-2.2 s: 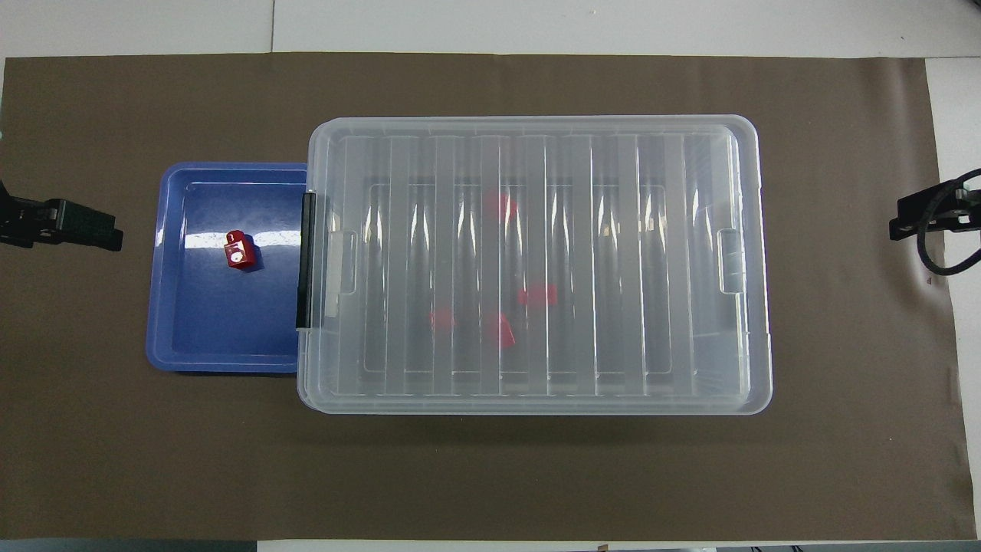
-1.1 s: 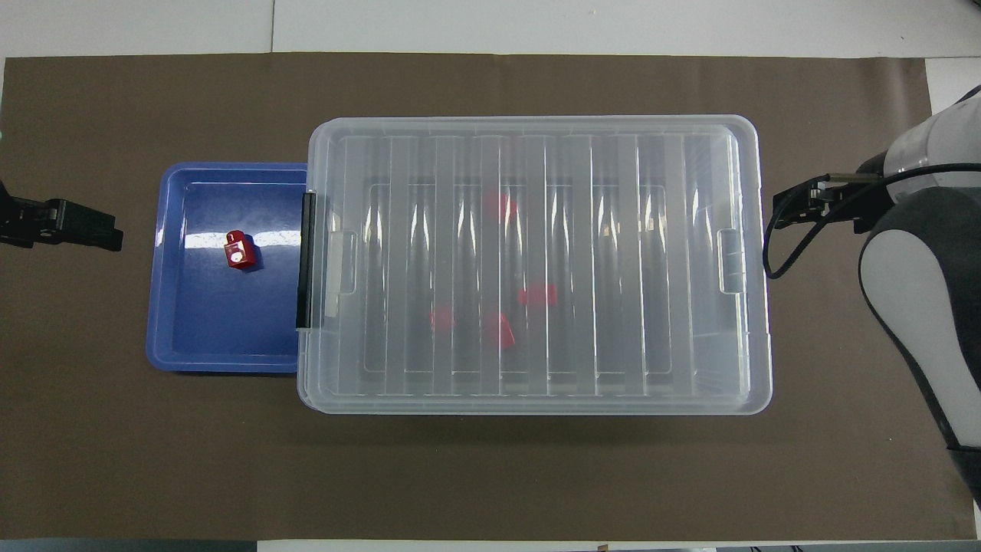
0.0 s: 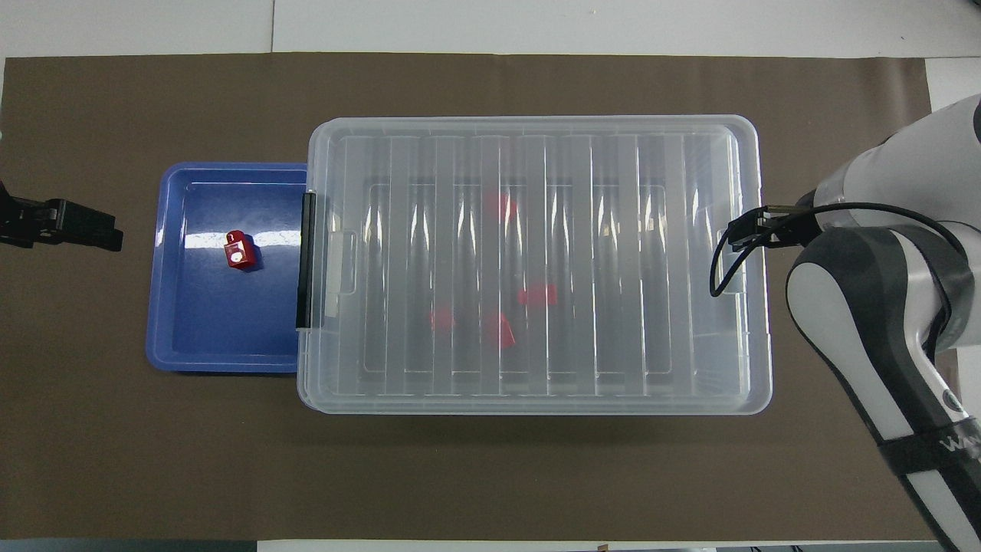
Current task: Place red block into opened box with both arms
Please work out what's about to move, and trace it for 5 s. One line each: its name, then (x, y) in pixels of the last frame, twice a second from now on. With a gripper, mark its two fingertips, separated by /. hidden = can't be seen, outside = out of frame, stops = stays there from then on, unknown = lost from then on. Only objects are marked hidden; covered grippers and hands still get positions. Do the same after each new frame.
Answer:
clear ribbed plastic lid: (535, 265) (545, 264) (575, 265) (614, 265) (655, 268) (686, 268) (700, 268) (710, 268) stops
red block: (239, 250) (239, 250) (239, 250) (239, 250) (239, 250) (239, 250) (239, 250) (239, 250) (236, 244) (210, 208) (210, 177)
robot's left gripper: (108, 238)/(26, 237) (108, 238)/(26, 237) (108, 238)/(26, 237) (111, 240)/(29, 238) (152, 236)/(79, 234) (216, 248)/(156, 249) (249, 236)/(198, 251) (265, 240)/(217, 256) (249, 253)/(231, 259) (224, 218)/(204, 224) (217, 195)/(193, 198)
robot's right gripper: (806, 248)/(741, 242) (813, 251)/(749, 246) (843, 248)/(779, 247) (883, 245)/(820, 247) (926, 244)/(863, 251) (957, 245)/(895, 255) (974, 247)/(911, 260) (979, 246)/(917, 259) (973, 228)/(908, 243) (945, 233)/(875, 241) (946, 235)/(869, 239)

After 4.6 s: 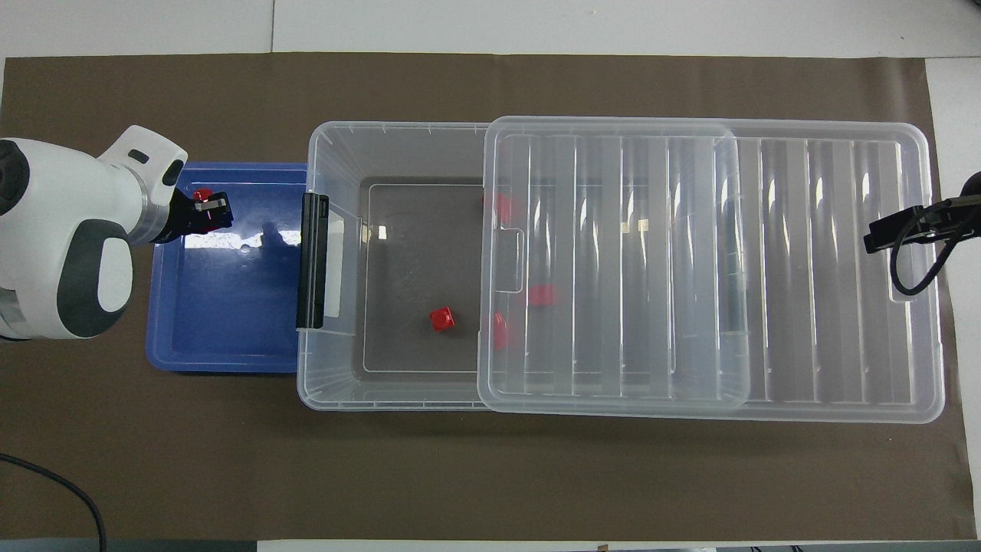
red block: (205, 204) (213, 176) (365, 215) (409, 227) hidden hidden hidden (415, 238) stops
robot's left gripper: (219, 215)/(199, 221) (229, 193)/(205, 196) (367, 226)/(343, 224) (408, 229)/(387, 228) (427, 241)/(407, 241) (426, 243)/(406, 244) (438, 240)/(385, 243) (409, 239)/(346, 243) (328, 210)/(261, 218) (231, 220)/(159, 222) (169, 227)/(91, 229)
robot's right gripper: (943, 235)/(872, 243) (948, 236)/(871, 239) (950, 237)/(873, 240) (950, 237)/(873, 240) (951, 238)/(874, 240) (952, 236)/(875, 237) (949, 229)/(884, 230) (946, 225)/(944, 225) outside (975, 241)/(974, 241) (945, 246)/(944, 246)

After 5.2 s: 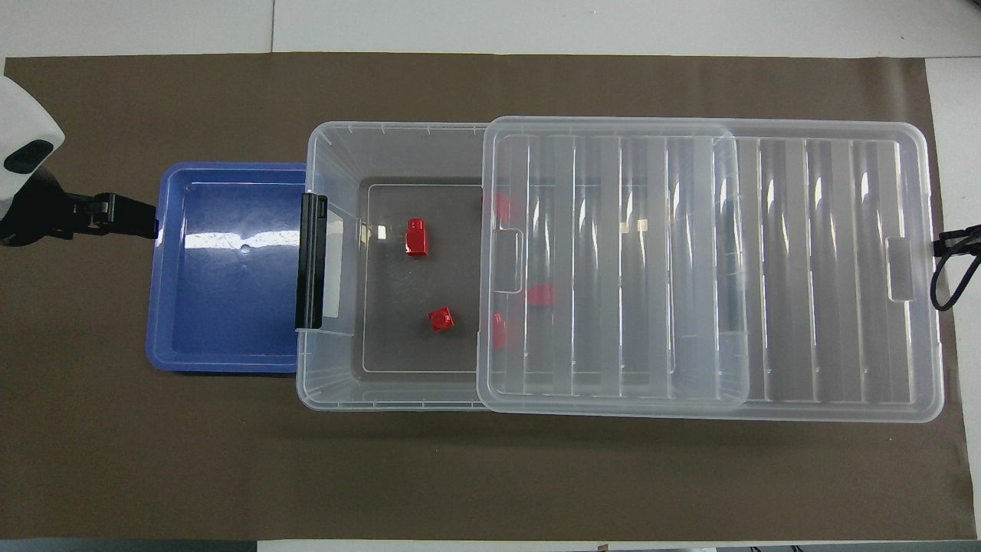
clear ribbed plastic lid: (710, 268) (695, 267) (667, 265) (635, 264) (605, 264) (578, 264) (560, 264) (547, 264) stops
robot's left gripper: (145, 226)/(65, 228) (134, 232)/(54, 234) (127, 232)/(47, 235) (111, 231)/(30, 235) (113, 237)/(32, 238) stops
robot's right gripper: (938, 246)/(937, 246) (921, 243)/(920, 243) (893, 237)/(892, 237) (856, 232)/(856, 232) (832, 230)/(831, 230) (804, 229)/(804, 229) (788, 230)/(787, 230) (775, 231)/(774, 231) (774, 231)/(774, 231) (787, 233)/(787, 233) (903, 248)/(876, 245)

